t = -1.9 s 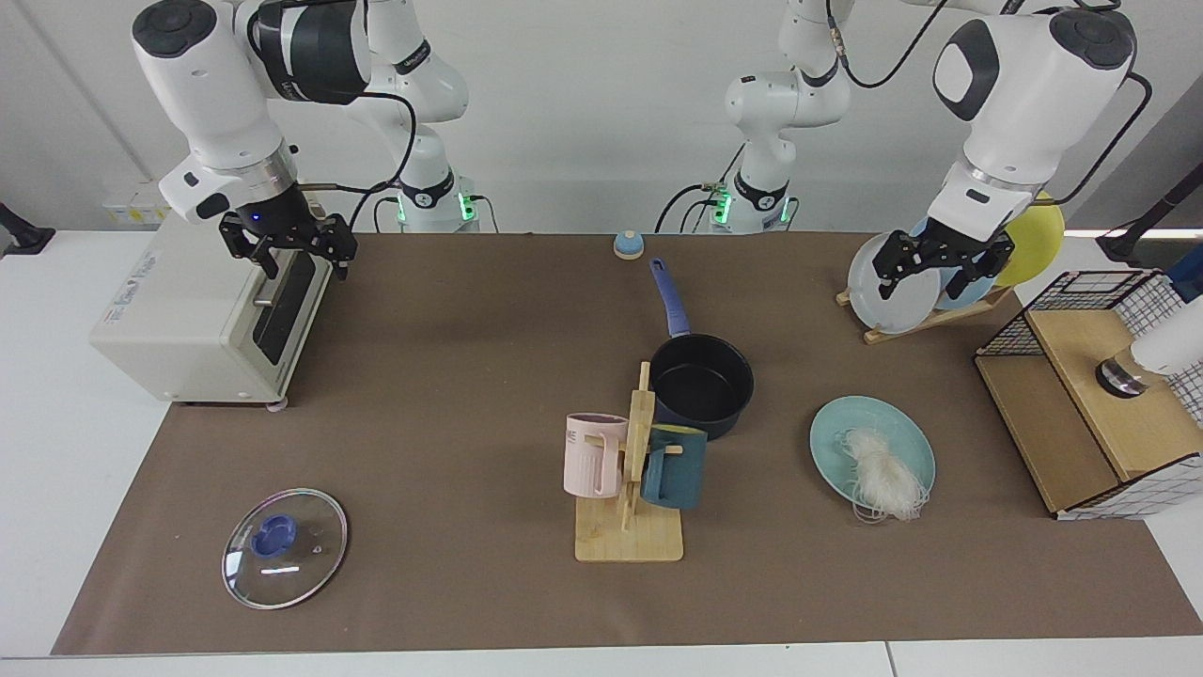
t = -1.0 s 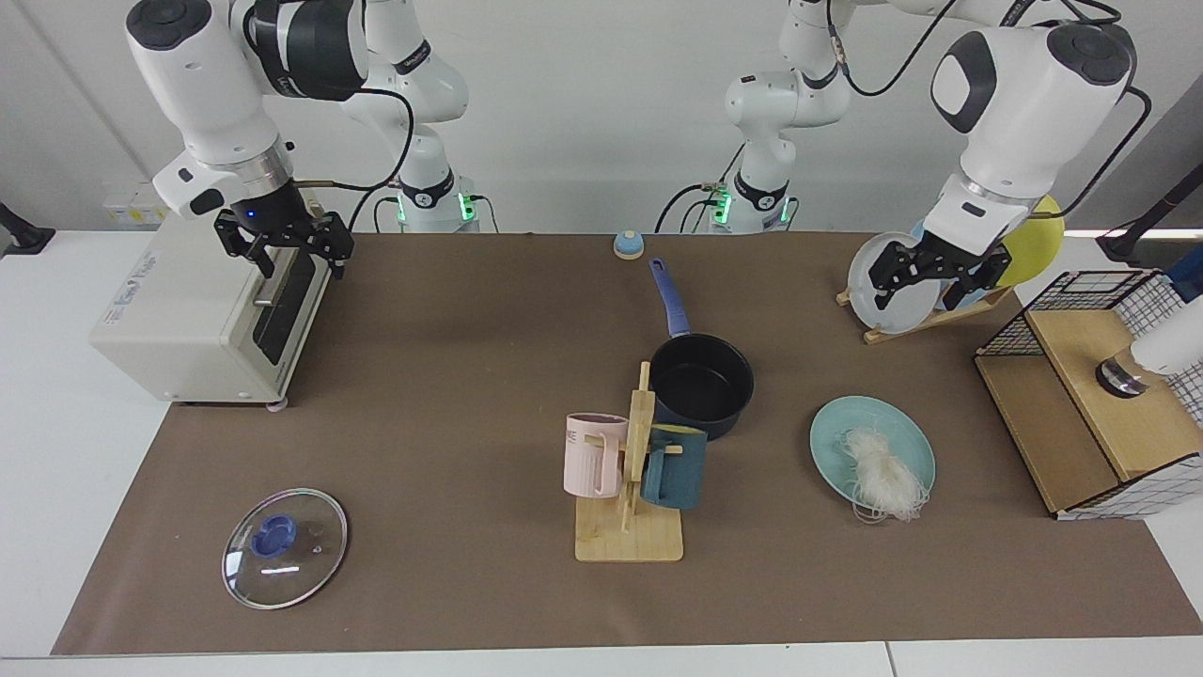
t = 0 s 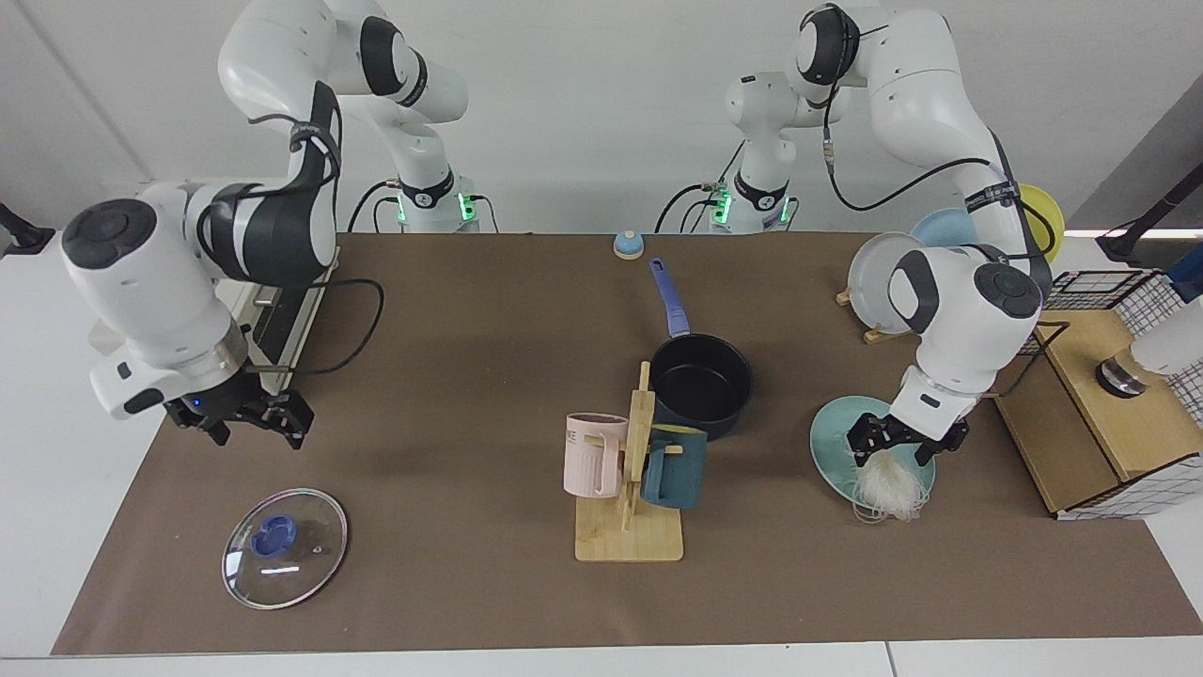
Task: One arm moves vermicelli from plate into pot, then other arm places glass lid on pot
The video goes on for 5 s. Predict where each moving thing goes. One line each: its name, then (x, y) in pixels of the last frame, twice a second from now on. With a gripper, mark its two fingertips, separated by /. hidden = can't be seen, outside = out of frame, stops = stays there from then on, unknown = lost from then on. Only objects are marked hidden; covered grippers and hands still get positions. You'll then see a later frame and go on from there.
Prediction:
white vermicelli bundle: (883, 476) (887, 483) (888, 491) (893, 493) (910, 453) (874, 393) (811, 361) (755, 367) (715, 377) (704, 387) (694, 387)
glass lid with blue knob: (286, 547) (286, 547) (286, 547) (286, 547) (286, 547) (286, 547) (285, 547) (281, 545) (275, 539) (245, 475) (261, 326)
robot's left gripper: (862, 462)/(918, 461) (856, 469)/(909, 466) (848, 482)/(893, 481) (864, 482)/(885, 484) (881, 448)/(903, 451) (870, 367)/(894, 370) (776, 346)/(798, 348) (734, 356)/(755, 357) (695, 368)/(715, 368) (686, 378)/(704, 377) (675, 374)/(721, 374)
robot's right gripper: (229, 441)/(299, 445) (244, 515)/(307, 518) (242, 524)/(304, 527) (240, 532)/(300, 537) (247, 532)/(306, 537) (245, 536)/(303, 541) (247, 541)/(302, 546) (259, 549)/(296, 551) (255, 548)/(292, 551) (221, 476)/(264, 475) (242, 320)/(282, 318)

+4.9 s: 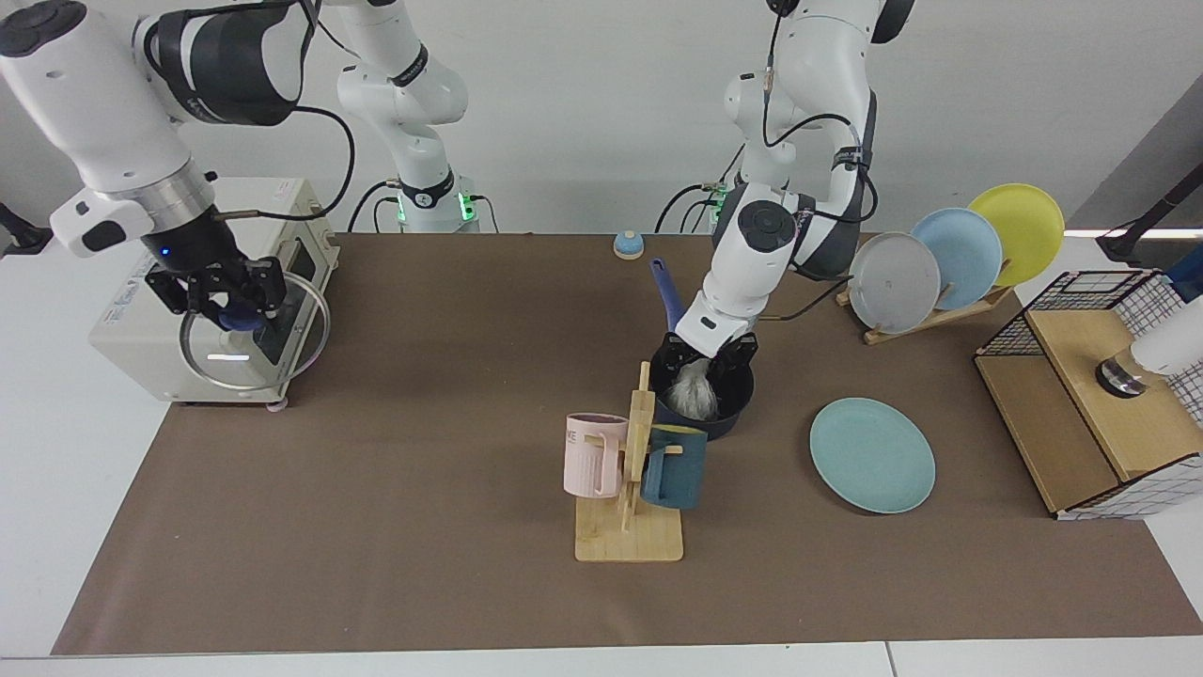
glass lid with blue knob: (254, 329) (328, 296) (460, 278) (584, 287) (662, 330) (703, 368) (706, 375) stops
robot's left gripper: (676, 375)/(718, 375) (714, 367)/(766, 362) (836, 379)/(891, 375) (894, 345)/(954, 345) (899, 289)/(962, 288) stops
robot's right gripper: (237, 329)/(278, 327) (297, 288)/(333, 285) (449, 272)/(484, 270) (584, 279)/(618, 274) (653, 331)/(686, 324) (695, 371)/(727, 363) (702, 369)/(733, 360) (699, 377)/(729, 367) (698, 379)/(728, 369) (690, 378)/(735, 363) (660, 349)/(718, 335)

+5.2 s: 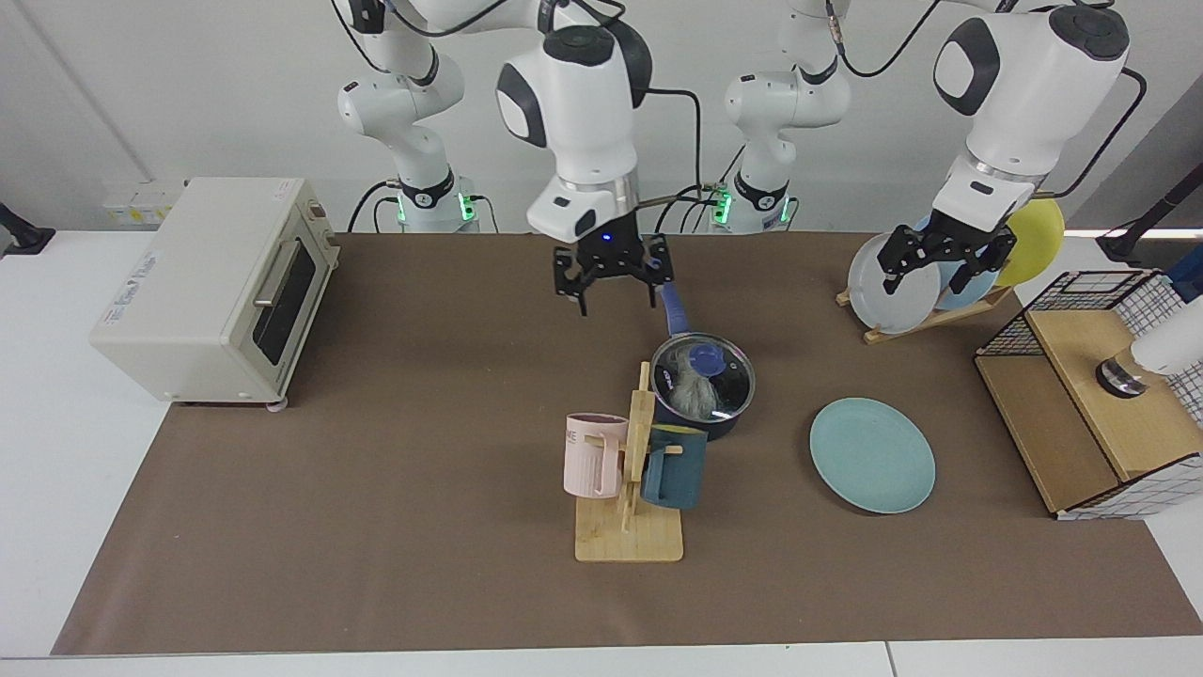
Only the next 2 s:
robot's right gripper: (587, 312)/(650, 304) (433, 273)/(491, 281) (327, 274)/(387, 282) (267, 286)/(329, 297) (275, 290)/(339, 296)

